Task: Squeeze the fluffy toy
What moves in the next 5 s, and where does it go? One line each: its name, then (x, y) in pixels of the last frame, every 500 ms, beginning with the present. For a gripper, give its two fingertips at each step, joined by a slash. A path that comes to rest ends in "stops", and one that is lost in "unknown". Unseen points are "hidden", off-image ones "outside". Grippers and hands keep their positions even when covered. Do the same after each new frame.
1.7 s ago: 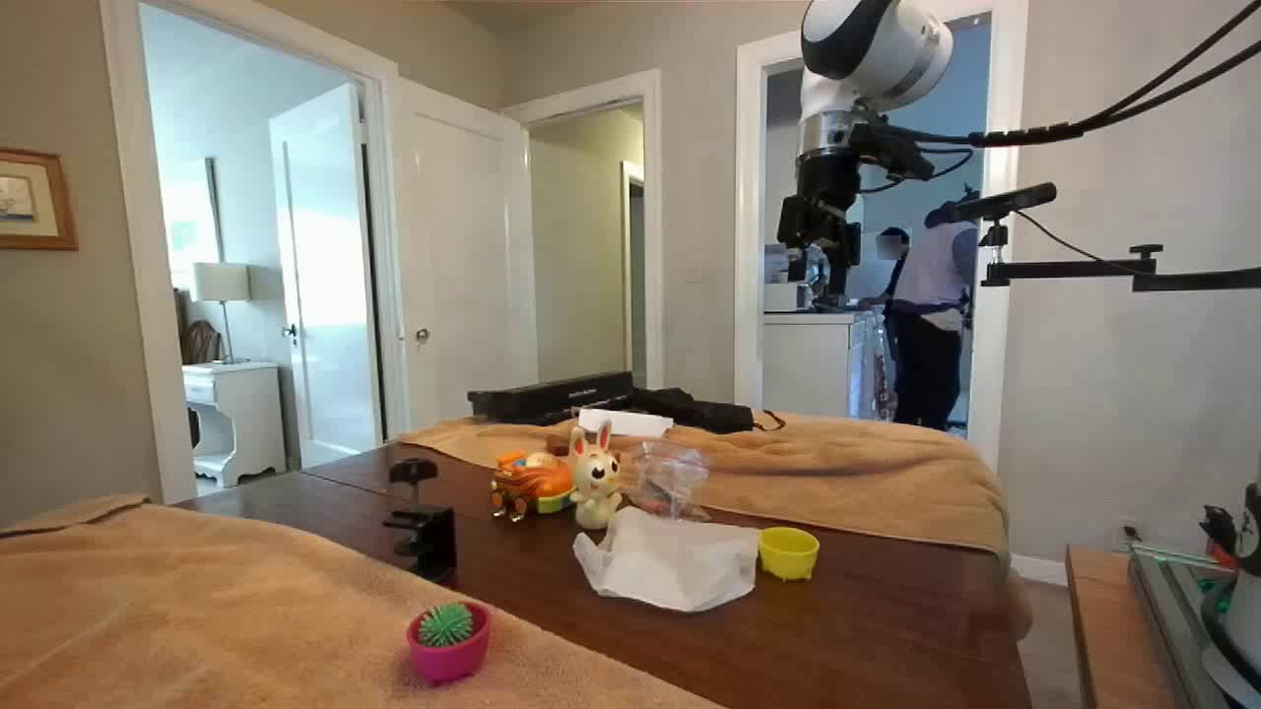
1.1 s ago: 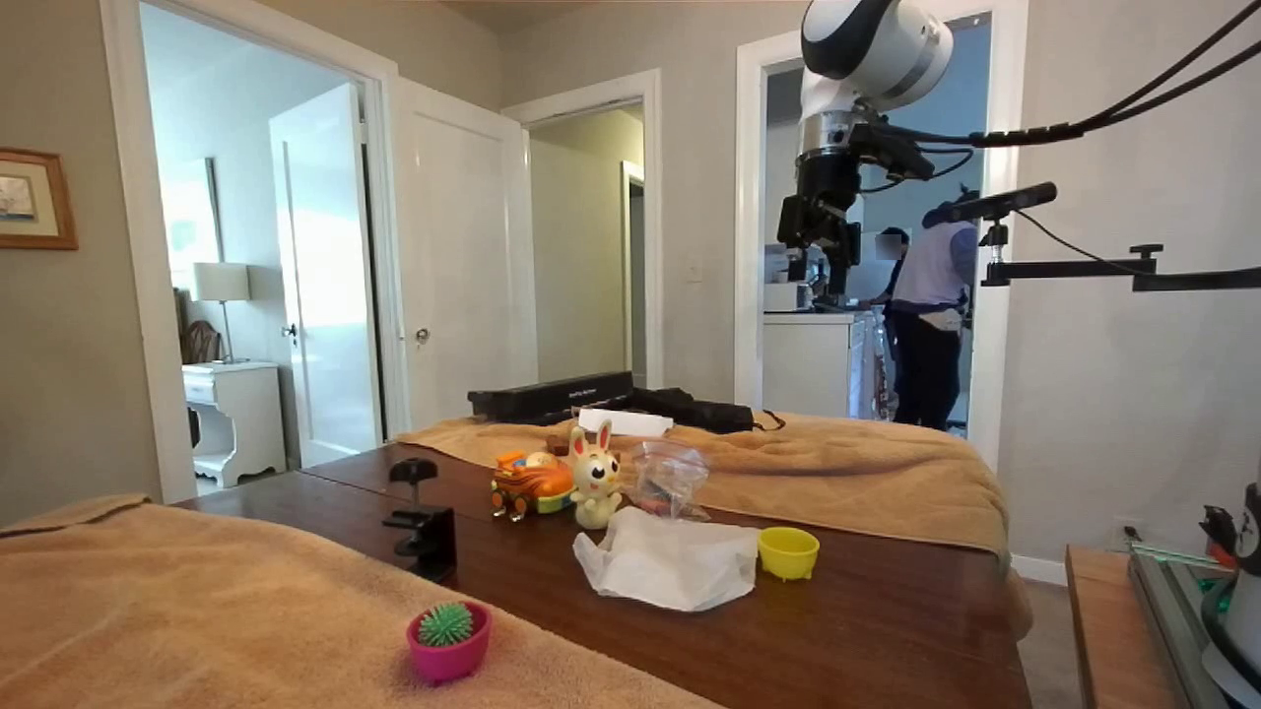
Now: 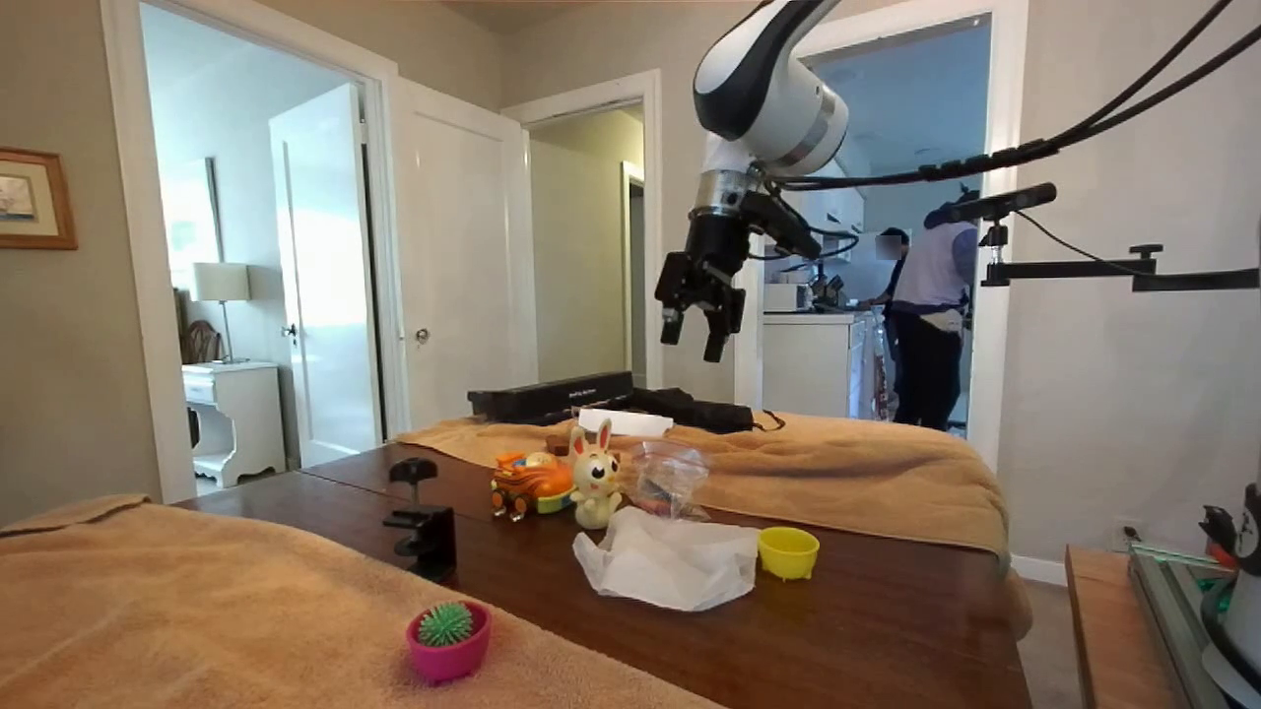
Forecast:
gripper: (712, 360)/(673, 345) (683, 384)/(642, 371) (682, 384)/(640, 372) (639, 401)/(591, 394) (615, 417)/(565, 419) (602, 429)/(548, 433) (609, 430)/(557, 440) (618, 429)/(563, 439) (621, 438)/(559, 447) stops

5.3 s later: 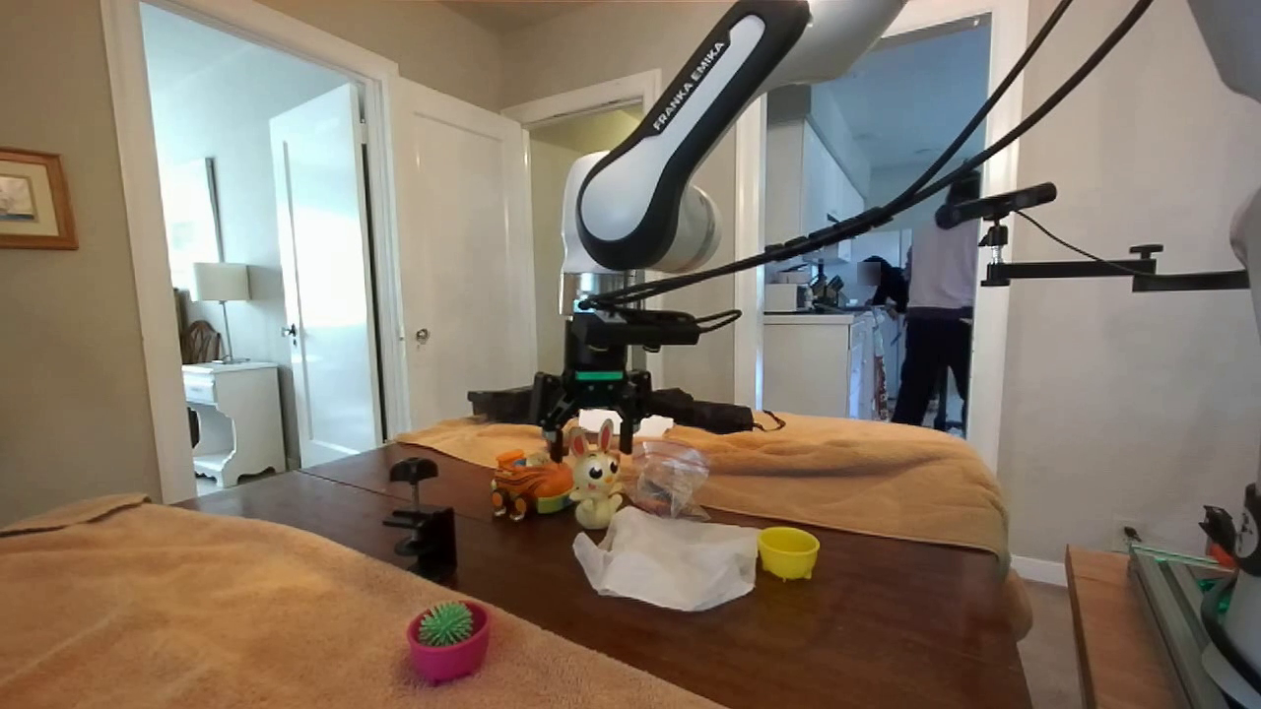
gripper: (622, 451)/(559, 459) (621, 456)/(558, 464) (618, 458)/(557, 466) (606, 465)/(567, 470) (601, 465)/(573, 469) (600, 466)/(573, 469) (595, 469)/(568, 473) (595, 469)/(568, 473) (616, 467)/(561, 476) stops

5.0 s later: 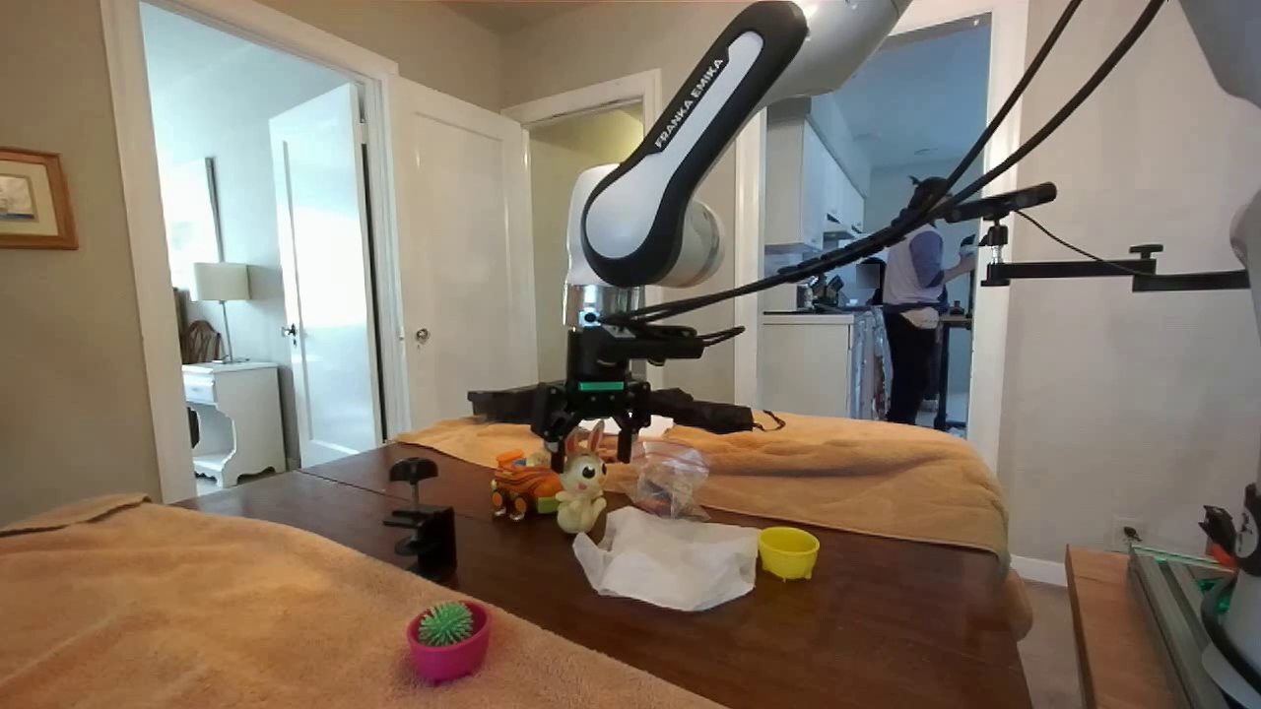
gripper: (620, 461)/(559, 470) (617, 460)/(553, 465) (619, 462)/(551, 464) (620, 454)/(551, 456) (622, 452)/(552, 455) (624, 455)/(553, 457) (609, 466)/(562, 467) (597, 471)/(576, 471) stops

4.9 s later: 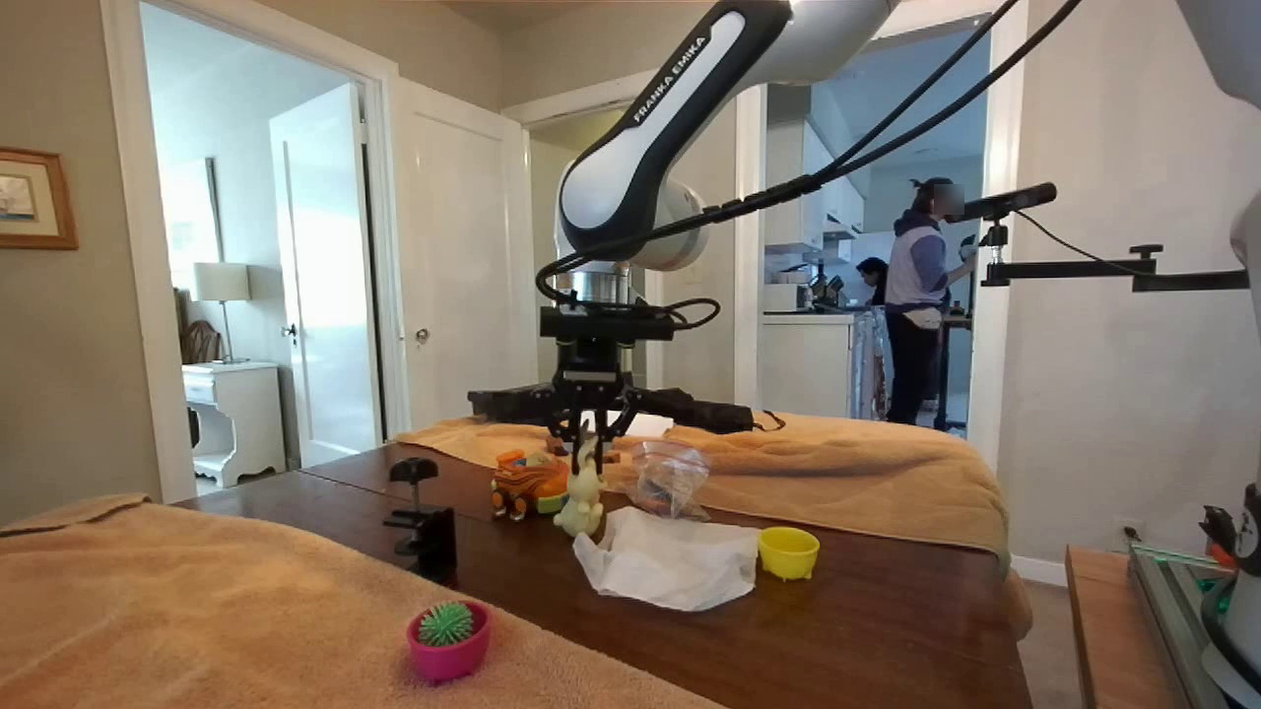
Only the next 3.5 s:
gripper: (596, 471)/(578, 471) (596, 471)/(578, 471) (606, 465)/(562, 466) (620, 456)/(549, 457) (621, 453)/(550, 455) (629, 408)/(558, 413) (630, 371)/(568, 374) (639, 360)/(590, 362)

